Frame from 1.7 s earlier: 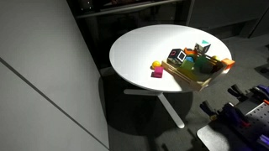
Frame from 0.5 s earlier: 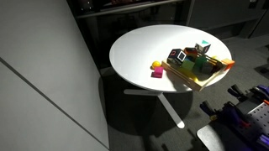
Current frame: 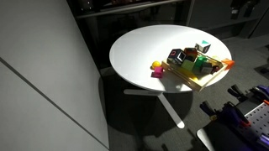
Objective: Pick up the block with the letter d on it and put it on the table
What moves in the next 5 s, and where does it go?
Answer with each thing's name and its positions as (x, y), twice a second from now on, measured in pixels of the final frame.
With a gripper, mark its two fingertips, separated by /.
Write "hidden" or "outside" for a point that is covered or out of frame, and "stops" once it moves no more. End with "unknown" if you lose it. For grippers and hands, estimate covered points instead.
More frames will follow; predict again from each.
robot gripper: (233, 18)/(246, 17) (224, 24)/(236, 22) (217, 28)/(229, 26) (215, 30)/(227, 27) (209, 36)/(221, 31) (200, 42)/(212, 36) (192, 47)/(203, 42) (184, 50)/(196, 45) (179, 51)/(191, 46) (175, 52)/(188, 47) (174, 54)/(185, 49)

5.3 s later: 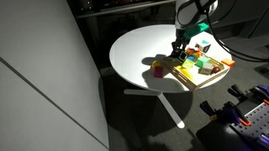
black block with letter D: (178, 57) (180, 54) (182, 48) (178, 47) (173, 52) (174, 57) (174, 63) (175, 71) (174, 82) stops
yellow-green block: (188, 64) (191, 66) (196, 68) stops
robot gripper: (176, 55)/(184, 50) (179, 52)/(184, 49) (181, 44)/(184, 42) (177, 41)/(181, 40) (173, 46)/(177, 43) (173, 51)/(178, 47) (174, 56)/(179, 52) (175, 60)/(180, 54) (176, 58)/(184, 51) (181, 55)/(190, 48) (183, 48)/(193, 42)

